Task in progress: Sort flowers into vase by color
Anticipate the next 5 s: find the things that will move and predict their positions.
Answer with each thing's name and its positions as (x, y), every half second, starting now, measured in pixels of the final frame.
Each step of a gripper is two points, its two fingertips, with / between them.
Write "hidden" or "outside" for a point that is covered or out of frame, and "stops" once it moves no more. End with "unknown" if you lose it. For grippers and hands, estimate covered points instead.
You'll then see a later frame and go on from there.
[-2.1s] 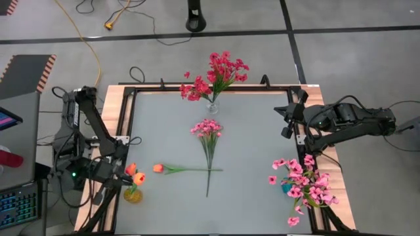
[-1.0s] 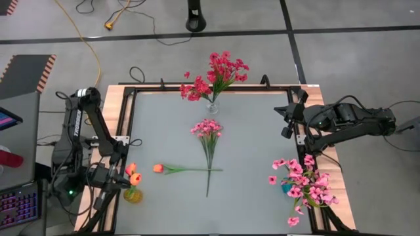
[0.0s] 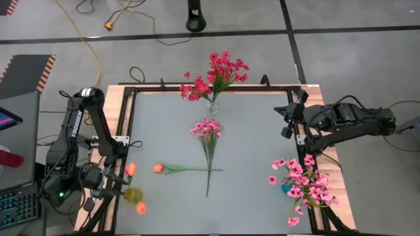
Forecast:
orange tulip: (138, 204) (133, 193) stops
orange tulip: (178, 169) (178, 169) (178, 169) (178, 169) (178, 169) (178, 169) (178, 169) (178, 169) (178, 168) (172, 156) (179, 146)
robot's left gripper: (128, 186)/(125, 194) (126, 181)/(123, 190) (132, 156)/(131, 164) (157, 135)/(159, 140) (178, 144)/(180, 149) (190, 158)/(190, 164) (191, 164)/(191, 170) (190, 166)/(189, 172) (188, 166)/(188, 169) (181, 157)/(181, 158) (183, 153)/(183, 153)
robot's right gripper: (274, 109)/(274, 108) (274, 109)/(274, 108) (274, 109)/(274, 108) (274, 109)/(274, 108) (274, 109)/(274, 108) (274, 109)/(274, 108) (274, 109)/(274, 108) (274, 109)/(274, 108) (274, 109)/(274, 108) (273, 110)/(274, 109) (268, 119)/(268, 118)

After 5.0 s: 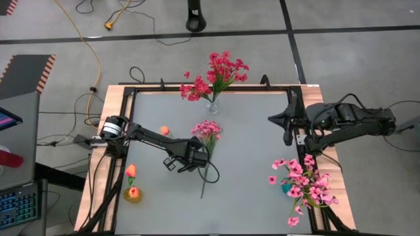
orange tulip: (179, 146) (182, 145) (182, 145) (182, 145) (182, 145) (182, 145) (182, 145) (184, 143) (187, 136) (181, 133) (168, 133)
robot's left gripper: (183, 153)/(183, 153) (186, 147)/(184, 148) (182, 152)/(181, 157) (184, 154)/(188, 157) (189, 151)/(194, 151) (181, 149)/(187, 149) (183, 147)/(188, 146) (185, 145)/(185, 145) (187, 140)/(187, 140) (188, 131)/(188, 131) (174, 128)/(174, 128)
robot's right gripper: (268, 119)/(268, 118) (262, 122)/(263, 121) (258, 124)/(259, 120) stops

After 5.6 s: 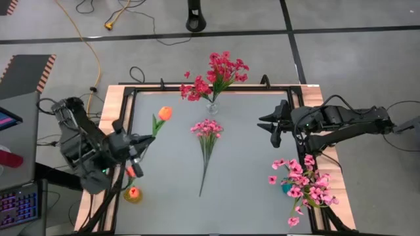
orange tulip: (133, 193) (133, 193) (133, 194) (133, 194) (133, 194) (126, 202) (126, 204) stops
orange tulip: (131, 176) (131, 176) (131, 180) (131, 182) (132, 182) (130, 192) (131, 196) (132, 196) (131, 196) (133, 196) (135, 195)
orange tulip: (154, 133) (141, 143) (135, 150) (139, 152) (142, 157) (143, 163) (143, 165) (142, 172) (142, 177) stops
robot's left gripper: (156, 136)/(156, 136) (144, 149)/(144, 149) (136, 156)/(136, 156) (139, 161)/(139, 161) (141, 167)/(141, 167) (141, 173)/(141, 173) (141, 175)/(141, 175) (139, 180)/(139, 180) (138, 184)/(138, 184) (137, 185)/(137, 187) (134, 185)/(134, 190)

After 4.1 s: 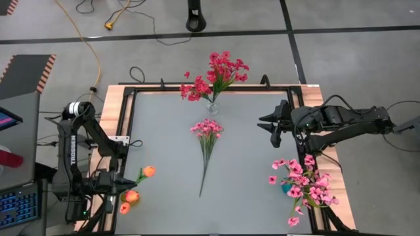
robot's left gripper: (138, 185)/(138, 185) (137, 184)/(136, 187) (134, 186)/(133, 191) (136, 180)/(136, 185) (141, 172)/(141, 177) (145, 171)/(146, 178) (148, 172)/(149, 179) (148, 173)/(149, 179) (144, 180)/(144, 180) (136, 185)/(136, 185) (137, 179)/(136, 185)

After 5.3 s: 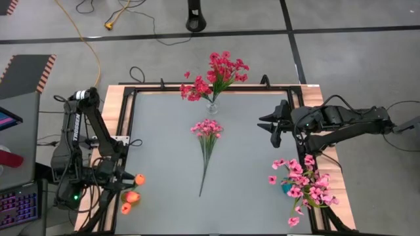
robot's left gripper: (136, 180)/(135, 186) (135, 168)/(133, 174) (152, 154)/(151, 157) (175, 135)/(175, 137) (181, 126)/(181, 126) (182, 130)/(182, 130) (174, 130)/(174, 130) (172, 132)/(172, 132) (172, 133)/(172, 133) stops
robot's right gripper: (257, 124)/(259, 119) (257, 124)/(259, 119) (257, 124)/(259, 119) (257, 124)/(259, 119) (257, 124)/(259, 119) (257, 124)/(259, 119) (255, 123)/(258, 118) (236, 126)/(240, 119) (223, 127)/(229, 120) (217, 133)/(225, 128) (210, 142)/(218, 140)

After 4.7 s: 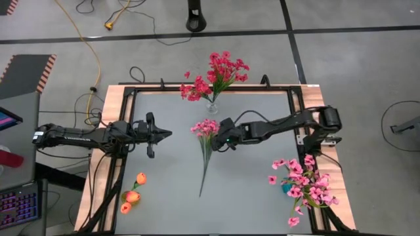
pink flower bunch: (207, 144) (206, 144) (207, 144) (209, 143) (211, 143) (220, 136) (240, 123) (262, 111) (276, 108) (277, 116) (278, 126)
robot's right gripper: (213, 138)/(221, 135) (208, 145)/(216, 143) (205, 146)/(213, 144) (206, 144)/(212, 143) (209, 143)/(209, 143) (223, 135)/(223, 135) (245, 125)/(245, 125) (271, 115)/(271, 115) (288, 109)/(288, 108) (286, 119)/(286, 118) (286, 131)/(286, 130)

